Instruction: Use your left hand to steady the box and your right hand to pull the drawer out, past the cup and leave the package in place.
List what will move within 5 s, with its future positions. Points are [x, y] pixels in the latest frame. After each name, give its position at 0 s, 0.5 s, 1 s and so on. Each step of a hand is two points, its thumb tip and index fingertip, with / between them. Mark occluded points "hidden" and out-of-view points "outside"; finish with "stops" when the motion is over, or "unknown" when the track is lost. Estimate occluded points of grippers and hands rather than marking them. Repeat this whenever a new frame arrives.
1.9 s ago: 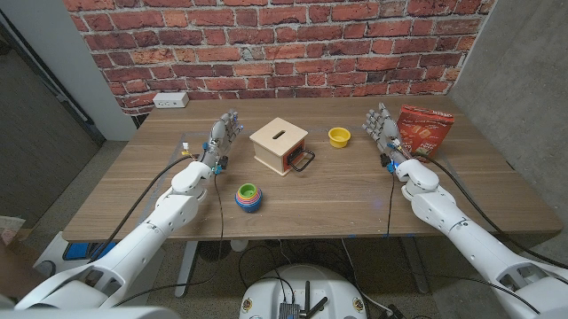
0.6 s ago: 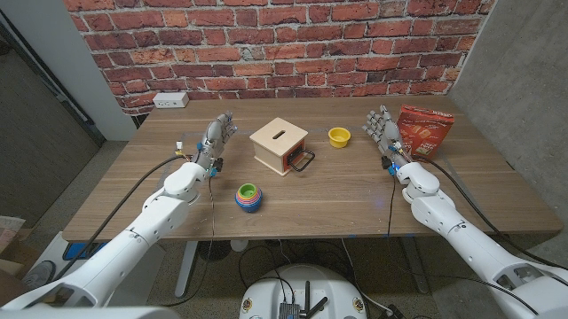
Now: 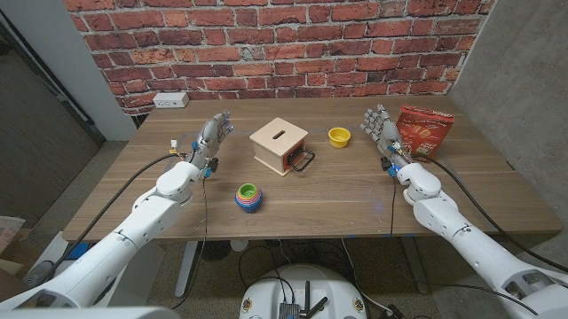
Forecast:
right robot hand: [378, 109]/[379, 105] [372, 105]/[372, 99] [363, 104]/[360, 99] [354, 107]/[349, 102] [347, 115]/[343, 106] [339, 129]/[337, 114] [333, 141]/[330, 120] [329, 150]/[322, 126] [327, 157]/[317, 131] [326, 162]/[312, 137] [324, 165]/[307, 143]

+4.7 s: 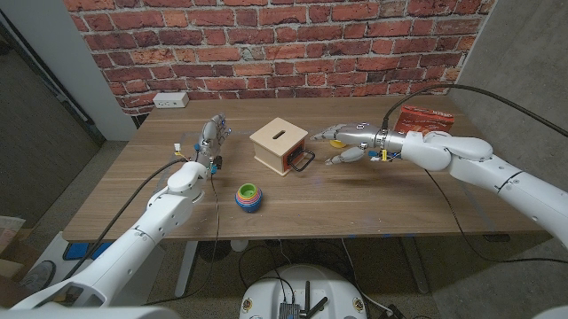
left robot hand: [221, 118]/[223, 114] [220, 119]/[222, 115] [219, 119]/[222, 116] [220, 120]/[222, 116] [221, 120]/[223, 116] [221, 119]/[224, 116] [222, 119]/[225, 115] [225, 112]/[228, 109] [232, 106]/[235, 102] [239, 103]/[244, 99] [247, 101]/[253, 97]
right robot hand: [325, 163]/[310, 139] [323, 166]/[306, 145] [320, 168]/[302, 151] [320, 171]/[299, 156] [320, 174]/[298, 160] [320, 175]/[299, 162] [320, 175]/[300, 162] [317, 174]/[299, 162] [315, 173]/[297, 164] stops

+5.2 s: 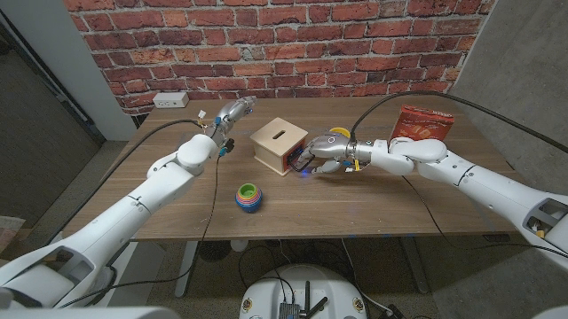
left robot hand: [250, 101]/[256, 97] [257, 104]/[261, 98] [261, 105]/[265, 98] [266, 107]/[270, 101] [269, 112]/[273, 105] [271, 117]/[274, 109] [274, 127]/[276, 115] [279, 131]/[278, 122] [273, 137]/[275, 126] [270, 140]/[273, 130] [269, 142]/[272, 132]

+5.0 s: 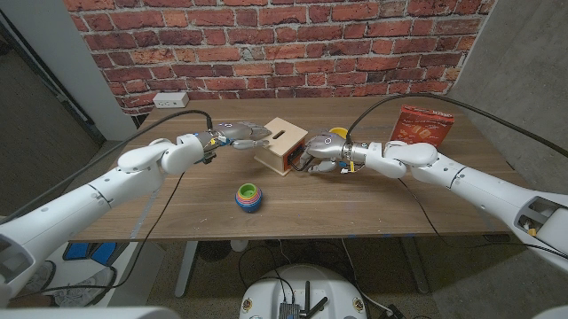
right robot hand: [308, 170]/[299, 167] [307, 169]/[300, 167] [308, 169]/[301, 167] [308, 169]/[302, 167] [309, 169]/[303, 168] [310, 169]/[303, 168] [312, 169]/[304, 168] [313, 169]/[306, 168] [314, 169]/[307, 168] stops

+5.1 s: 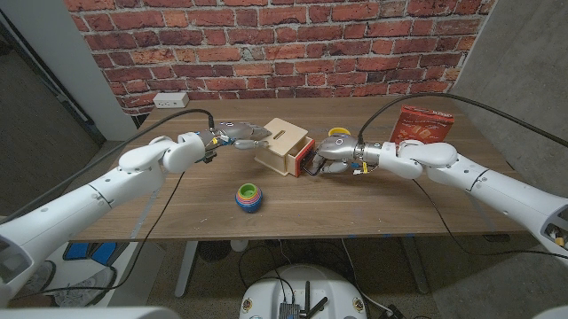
red-fronted wooden drawer with black handle: [294, 152] [295, 153] [297, 154] [300, 155] [302, 156] [305, 156] [308, 157] [312, 158] [315, 159] stops
right robot hand: [319, 170]/[311, 170] [321, 171]/[313, 170] [324, 171]/[316, 171] [327, 171]/[318, 171] [329, 172]/[320, 172] [333, 173]/[323, 172] [337, 173]/[327, 173] [340, 174]/[331, 174] [343, 174]/[334, 174] stops

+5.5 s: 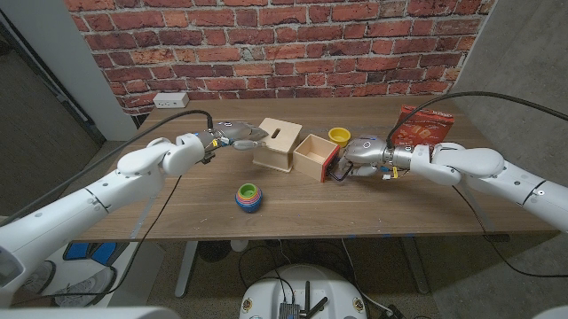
left robot hand: [265, 144]/[269, 135] [265, 144]/[269, 135] [265, 144]/[268, 135] [263, 141]/[266, 131] [261, 137]/[264, 128] [258, 133]/[262, 124] [256, 127]/[260, 118] [255, 121]/[256, 113] [253, 117]/[251, 108] [249, 115]/[249, 106] [247, 114]/[248, 105]
right robot hand: [349, 174]/[337, 175] [351, 178]/[338, 174] [354, 181]/[338, 173] [354, 178]/[340, 168] [355, 175]/[342, 163] [355, 172]/[344, 158] [353, 166]/[344, 150] [352, 161]/[344, 142] [351, 156]/[345, 135] [348, 151]/[346, 130] [347, 149]/[347, 128]

